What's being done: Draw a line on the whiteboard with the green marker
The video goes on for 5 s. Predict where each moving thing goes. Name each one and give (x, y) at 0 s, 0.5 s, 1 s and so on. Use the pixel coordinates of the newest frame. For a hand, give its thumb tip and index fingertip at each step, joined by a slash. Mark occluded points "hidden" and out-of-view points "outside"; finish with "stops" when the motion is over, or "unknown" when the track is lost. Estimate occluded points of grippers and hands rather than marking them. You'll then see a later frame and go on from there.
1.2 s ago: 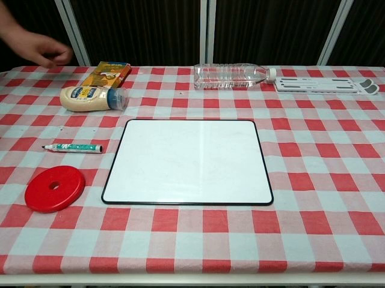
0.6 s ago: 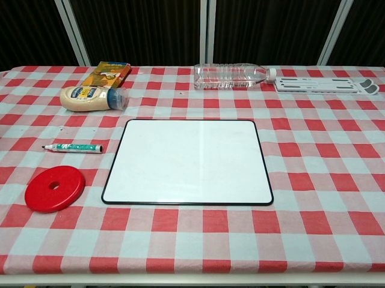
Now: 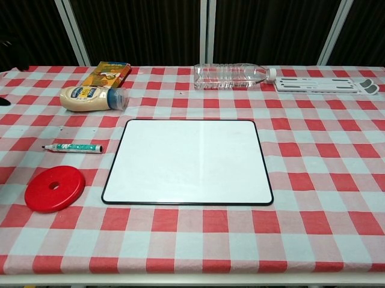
green marker: (73, 148) (73, 148) (73, 148) (73, 148) (73, 148) (81, 145) (124, 128) (166, 127) (157, 140) (172, 140) (174, 140)
robot hand: (10, 103)/(25, 69) (61, 146)/(78, 122) (84, 155)/(96, 137) (85, 152)/(93, 139) (84, 155)/(89, 144) (93, 149)/(95, 138) (129, 130)/(133, 118) (169, 129)/(173, 116) (163, 144)/(168, 132) (179, 143)/(184, 132) (181, 143)/(185, 132)

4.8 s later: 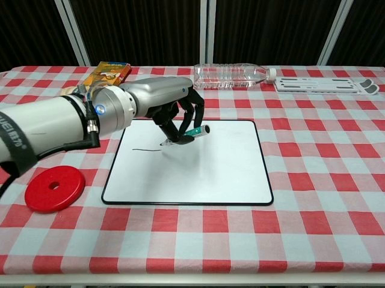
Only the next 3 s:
green marker: (185, 136) (156, 146) (174, 155) (175, 145) (124, 110) (95, 123) (92, 132)
robot hand: (192, 139)/(197, 127) (163, 149)/(167, 138) (183, 159)/(187, 149) (185, 151)/(189, 141) (134, 117)/(140, 106) (101, 121)/(110, 112) (84, 114)/(107, 69)

